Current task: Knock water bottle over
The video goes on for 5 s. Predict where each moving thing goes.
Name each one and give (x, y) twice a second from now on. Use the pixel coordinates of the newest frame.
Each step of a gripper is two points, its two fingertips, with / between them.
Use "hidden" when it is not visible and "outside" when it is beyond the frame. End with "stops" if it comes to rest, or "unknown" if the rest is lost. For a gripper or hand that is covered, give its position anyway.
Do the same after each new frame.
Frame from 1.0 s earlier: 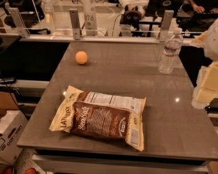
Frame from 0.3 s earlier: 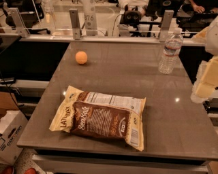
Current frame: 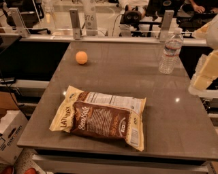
robot gripper: (192, 92)/(193, 35) (190, 81)/(197, 29) (191, 71)/(205, 21) (188, 66)/(205, 23) (185, 61)/(205, 25) (180, 62)/(200, 29) (175, 62)/(194, 33) (170, 61)/(187, 36) (165, 59)/(177, 39) (162, 54)/(167, 43) (160, 55)/(164, 44)

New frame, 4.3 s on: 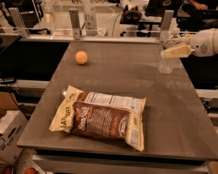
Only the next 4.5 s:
clear plastic water bottle: (170, 52) (167, 52) (165, 52) (163, 54) (159, 60) (155, 62) (151, 64) (149, 68) (148, 70) (147, 71)
robot gripper: (163, 54)/(168, 42) (160, 55)/(165, 43) (158, 55)/(162, 44) (155, 57)/(159, 47) (152, 63)/(154, 53) (148, 67)/(149, 56) (145, 71)/(145, 59) (144, 76)/(144, 64) (143, 79)/(142, 66) (142, 81)/(141, 67)

